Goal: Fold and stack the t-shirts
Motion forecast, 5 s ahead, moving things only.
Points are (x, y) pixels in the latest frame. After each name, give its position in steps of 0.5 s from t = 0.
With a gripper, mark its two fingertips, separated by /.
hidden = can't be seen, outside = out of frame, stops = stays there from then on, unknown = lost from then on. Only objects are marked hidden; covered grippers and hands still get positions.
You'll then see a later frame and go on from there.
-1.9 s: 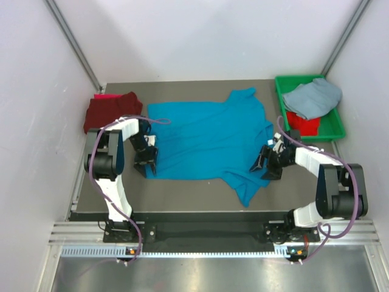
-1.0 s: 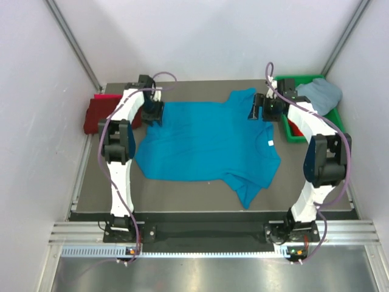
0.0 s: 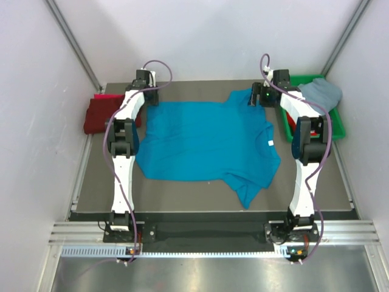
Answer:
robot's left gripper: (148, 105)/(156, 105) (145, 103)/(153, 103) (152, 103)/(152, 103) (150, 106)/(150, 106) (150, 112)/(150, 112) (150, 113)/(150, 113) (136, 91)/(136, 91) (150, 108)/(150, 108) (154, 112)/(154, 112) stops
robot's right gripper: (249, 105)/(263, 106) (247, 105)/(261, 106) (244, 105)/(258, 106) (244, 92)/(258, 94) (246, 89)/(256, 92) (251, 93)/(251, 93) (271, 55)/(273, 55) (247, 105)/(258, 108) (242, 115)/(253, 119) (246, 130)/(257, 134) (251, 137)/(264, 141)

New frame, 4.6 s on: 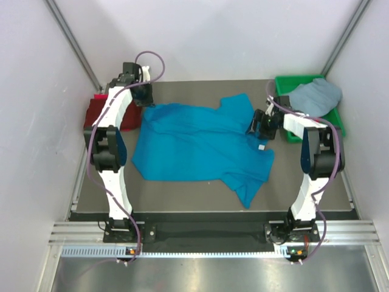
blue t-shirt: (205, 145) (206, 147) (206, 148) (207, 148) (207, 149) (207, 146) (213, 136) (214, 123) (224, 144) (235, 173) (209, 183)
robot's left gripper: (154, 106)/(154, 106) (156, 111)/(156, 111) (159, 114)/(159, 114) (157, 116)/(157, 116) (159, 117)/(159, 117) (160, 118)/(160, 118) (149, 91)/(149, 91) (134, 81)/(134, 81) (94, 103)/(94, 103) (72, 103)/(72, 103) (118, 116)/(118, 116)
robot's right gripper: (247, 134)/(259, 139) (251, 128)/(263, 131) (248, 108)/(259, 110) (247, 99)/(258, 101) (248, 105)/(257, 107) (253, 107)/(253, 107) (269, 71)/(269, 71) (290, 69)/(290, 69) (355, 110)/(355, 110) outside (318, 121)/(318, 121)

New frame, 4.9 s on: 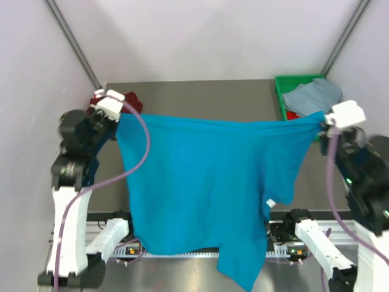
blue t-shirt: (210, 184) (207, 179) (208, 146) (206, 140) (203, 131) (203, 127) (203, 132) (204, 138) stops
robot's left gripper: (116, 114)/(116, 114) (142, 126)/(142, 126) (143, 105)/(143, 105) (140, 100)/(140, 100) (140, 86)/(140, 86) (139, 90)/(139, 90) (135, 92)/(135, 92) (137, 108)/(137, 108) (138, 117)/(138, 117) (140, 123)/(140, 123) (138, 124)/(144, 126)
robot's right gripper: (324, 120)/(324, 120) (284, 117)/(284, 117) (272, 85)/(272, 85) (262, 87)/(262, 87) (264, 78)/(264, 78) (264, 85)/(264, 85) (267, 81)/(267, 81) (266, 103)/(266, 103) (266, 108)/(266, 108) (262, 120)/(262, 120) (261, 120)/(262, 119)

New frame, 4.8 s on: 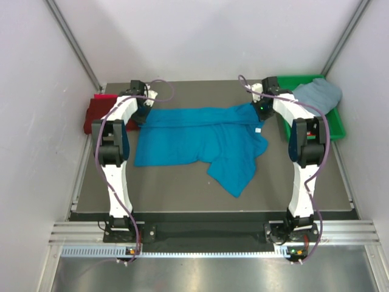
robot's left gripper: (140, 125)/(141, 125) (138, 104)/(148, 107) (167, 109)/(175, 111) (168, 113)/(176, 113) (168, 114)/(176, 114) (168, 114)/(176, 114) (170, 109)/(178, 110) (162, 105)/(172, 106) (163, 115)/(172, 115) (156, 125)/(165, 123) (156, 125)/(165, 123)
robot's right gripper: (260, 121)/(260, 121) (261, 108)/(267, 105) (250, 106)/(255, 104) (256, 101)/(262, 100) (251, 107)/(251, 107) (262, 105)/(262, 105) (266, 102)/(266, 102) (265, 92)/(275, 92) (239, 88)/(248, 88) (234, 104)/(242, 104) (235, 109)/(235, 109)

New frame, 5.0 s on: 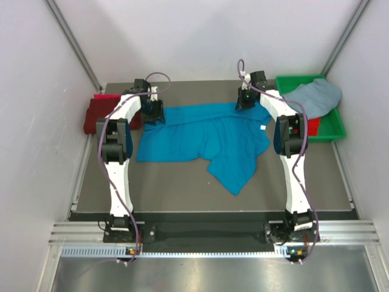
blue t-shirt: (208, 138) (208, 139) (208, 139) (208, 139) (208, 138) (209, 137) (210, 131) stops
robot's left gripper: (156, 125)/(165, 123) (156, 124)/(165, 123) (157, 122)/(165, 120) (156, 120)/(165, 117) (153, 117)/(162, 115) (153, 109)/(161, 108) (154, 102)/(162, 101) (143, 89)/(157, 91) (129, 109)/(144, 112) (124, 112)/(140, 115) (123, 115)/(139, 117)
robot's right gripper: (235, 110)/(236, 110) (239, 115)/(239, 115) (229, 129)/(236, 128) (240, 116)/(247, 116) (249, 116)/(256, 117) (249, 111)/(256, 112) (258, 105)/(266, 106) (268, 93)/(280, 92) (246, 155)/(253, 146) (238, 176)/(241, 166) (235, 186)/(236, 176)

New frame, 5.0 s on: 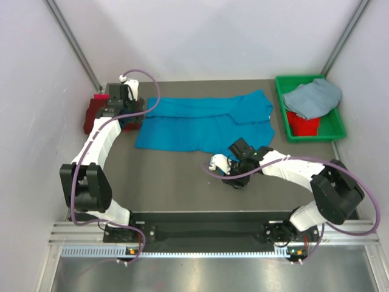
blue t-shirt: (211, 130) (211, 130) (211, 130) (211, 129) (211, 129) (211, 129) (211, 129) (211, 128) (211, 125) (211, 121) (211, 118)
robot's left gripper: (123, 115)/(140, 117) (123, 119)/(140, 121) (119, 132)/(136, 132) (123, 153)/(137, 149) (127, 150)/(138, 146) (135, 145)/(139, 143) (140, 147)/(140, 147) (140, 145)/(140, 145) (137, 139)/(137, 139) (137, 129)/(137, 129) (142, 116)/(142, 116)
robot's right gripper: (235, 187)/(237, 177) (237, 186)/(238, 178) (237, 179)/(237, 179) (241, 174)/(241, 174) (243, 173)/(243, 173) (244, 173)/(244, 173) (244, 174)/(244, 174) (254, 163)/(254, 163) (265, 149)/(265, 149) (267, 123)/(267, 123) (266, 107)/(266, 107)

